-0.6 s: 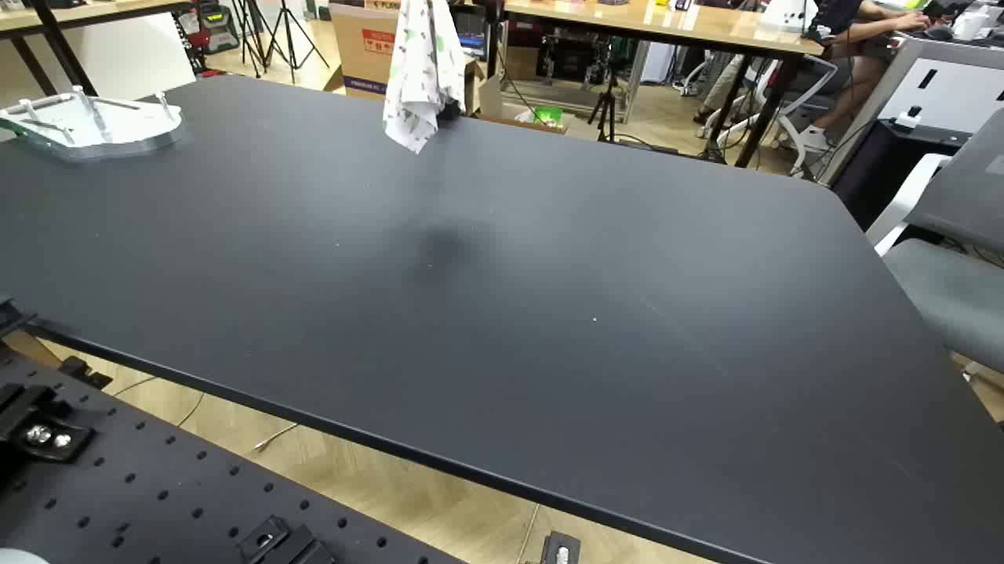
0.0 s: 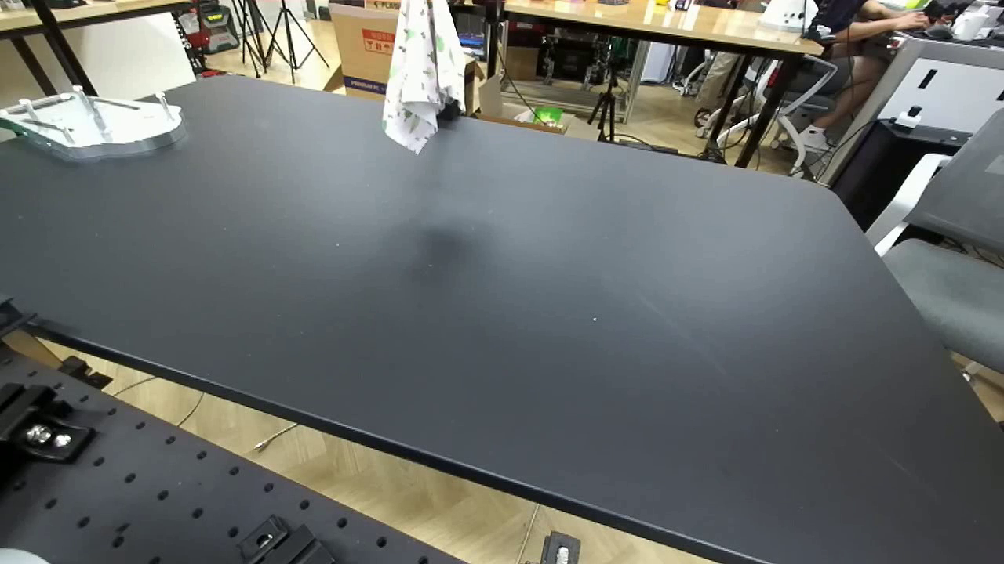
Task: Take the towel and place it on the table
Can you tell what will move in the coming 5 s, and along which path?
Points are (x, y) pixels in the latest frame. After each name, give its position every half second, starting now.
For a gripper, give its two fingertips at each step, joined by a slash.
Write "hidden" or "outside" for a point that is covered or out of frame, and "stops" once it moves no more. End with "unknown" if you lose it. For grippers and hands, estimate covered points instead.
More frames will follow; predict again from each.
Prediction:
white patterned towel: (422, 66) (422, 66) (422, 66) (422, 66) (422, 66) (424, 63) (430, 56) (445, 20) (453, 16) (477, 55) (491, 109)
black robot gripper: outside outside outside outside outside (398, 30)/(432, 25) (428, 22)/(438, 20) outside outside outside (500, 47)/(510, 47)

